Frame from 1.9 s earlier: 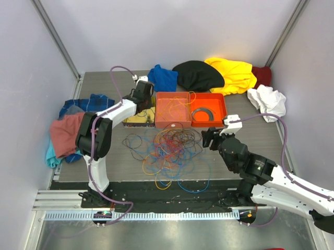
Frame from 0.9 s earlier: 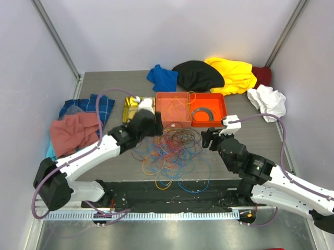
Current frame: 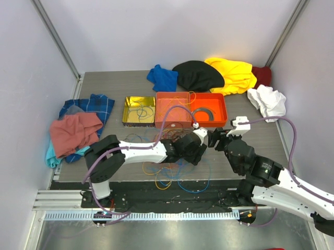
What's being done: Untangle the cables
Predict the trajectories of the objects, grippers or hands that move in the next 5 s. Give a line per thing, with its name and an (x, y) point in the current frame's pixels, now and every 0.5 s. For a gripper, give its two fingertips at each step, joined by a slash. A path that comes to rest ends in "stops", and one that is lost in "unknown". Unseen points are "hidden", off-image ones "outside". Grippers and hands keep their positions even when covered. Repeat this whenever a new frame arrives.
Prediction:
blue cable: (187, 170) (187, 168) (174, 138) (152, 119) (150, 109) (157, 109) (156, 109) (155, 110) (158, 116) (165, 126) (167, 136)
robot's left gripper: (192, 153)/(200, 159) (195, 147)/(195, 147) (159, 92)/(159, 92) (128, 50)/(128, 50) (138, 49)/(139, 49) (144, 49)/(144, 49) (146, 50)/(147, 50) (145, 57)/(145, 57) (140, 59)/(141, 59) (141, 81)/(142, 81) (153, 111)/(156, 112)
robot's right gripper: (208, 131)/(221, 130) (208, 131)/(222, 130) (207, 129)/(220, 129) (204, 129)/(217, 128) (190, 134)/(202, 131) (163, 154)/(175, 146) (150, 161)/(161, 153) (151, 154)/(157, 150) (152, 155)/(153, 154) (161, 112)/(161, 112) (169, 109)/(169, 109)

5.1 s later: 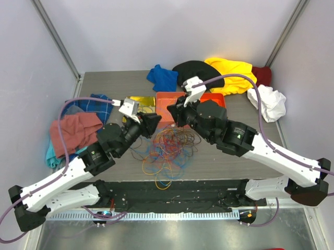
blue cable: (168, 137) (175, 129) (175, 122) (172, 109) (173, 115) (171, 115) (168, 114) (145, 89) (115, 73) (116, 65) (114, 62)
robot's left gripper: (157, 114)/(161, 116) (166, 114)/(177, 122) (142, 115)/(157, 122) (154, 118)/(169, 128) (166, 114)/(182, 124) (172, 105)/(189, 114) (176, 108)/(176, 108) (161, 92)/(161, 92) (138, 74)/(138, 74) (134, 64)/(135, 64) (128, 58)/(128, 58)
robot's right gripper: (169, 106)/(170, 106) (168, 78)/(168, 78) (169, 57)/(170, 57) (167, 64)/(168, 64) (158, 76)/(158, 76) (160, 81)/(160, 81) (166, 86)/(171, 84) (173, 101)/(194, 94) (184, 112)/(205, 107) (187, 116)/(207, 111) (187, 118)/(207, 113)

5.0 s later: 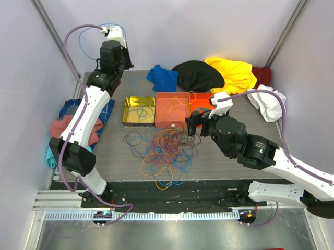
blue cable: (113, 60) (120, 76) (121, 80) (130, 95) (131, 96) (126, 89) (122, 82) (129, 90) (135, 102) (138, 109) (138, 111)
robot's left gripper: (127, 57)/(128, 57) (132, 82)/(132, 82) (130, 84)/(130, 84) (123, 96)/(123, 96) (119, 96)/(120, 96) (110, 84)/(111, 84) (106, 68)/(106, 68) (114, 78)/(114, 78) (122, 94)/(123, 94) (125, 107)/(126, 107) (127, 116)/(127, 116)
robot's right gripper: (187, 118)/(207, 112) (188, 120)/(208, 115) (187, 123)/(207, 117) (186, 124)/(206, 118) (185, 125)/(205, 119) stops

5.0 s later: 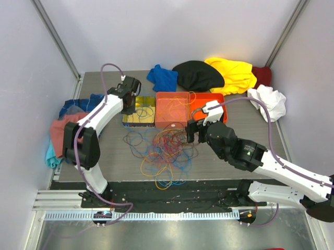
blue cable: (138, 111) (138, 111) (140, 107) (141, 102) (142, 101) (142, 101) (140, 109) stops
robot's left gripper: (128, 114)/(128, 114) (129, 116)/(129, 116) (133, 103)/(133, 103) (131, 93)/(131, 93) (131, 90)/(132, 90) (132, 88)/(133, 88) (127, 111)/(128, 111) (122, 104)/(130, 103) (116, 105)/(134, 107) (120, 108)/(137, 110) (121, 110)/(138, 111)
robot's right gripper: (187, 126)/(206, 121) (186, 126)/(205, 120) (186, 126)/(205, 120) (186, 126)/(205, 120) (186, 126)/(206, 120) (186, 126)/(206, 120) (186, 127)/(205, 121) (186, 127)/(205, 121) (186, 127)/(205, 121) (167, 122)/(183, 117) (151, 108)/(166, 103)

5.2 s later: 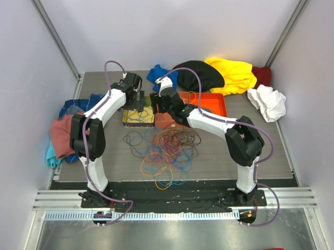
robot's left gripper: (121, 110)/(138, 111) (123, 115)/(140, 117) (122, 120)/(139, 121) (117, 120)/(135, 119) (116, 119)/(135, 118) (123, 118)/(142, 117) (148, 144)/(165, 145) (169, 156)/(181, 160) (178, 168)/(186, 174) (182, 167)/(190, 173) (185, 167)/(188, 169)
robot's right gripper: (153, 105)/(164, 101) (154, 99)/(155, 99) (152, 99)/(152, 99) (152, 104)/(152, 104) (147, 109)/(156, 106) (164, 99)/(177, 96) (198, 117)/(209, 116) (199, 137)/(209, 137) (199, 139)/(209, 139) (203, 140)/(213, 140) (205, 141)/(215, 141)

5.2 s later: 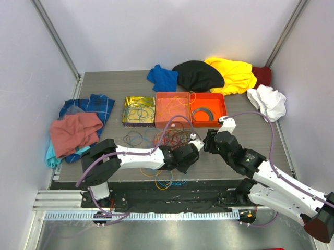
blue cable: (176, 164) (176, 155) (156, 96) (134, 89) (132, 94) (133, 102) (135, 109) stops
robot's left gripper: (186, 166)/(186, 167) (186, 134)/(186, 134) (158, 81)/(159, 81) (136, 61)/(136, 61) (133, 67)/(133, 67) (137, 84)/(137, 84) (142, 96)/(142, 96) (141, 102)/(143, 102) (128, 103)/(144, 101) (125, 114)/(146, 112) (132, 142)/(151, 142)
robot's right gripper: (204, 141)/(214, 140) (202, 139)/(212, 139) (199, 135)/(209, 135) (200, 133)/(209, 133) (201, 133)/(210, 133) (200, 134)/(210, 133) (200, 134)/(210, 133) (200, 135)/(210, 134) (200, 135)/(210, 134) (196, 139)/(204, 138) (179, 151)/(187, 148)

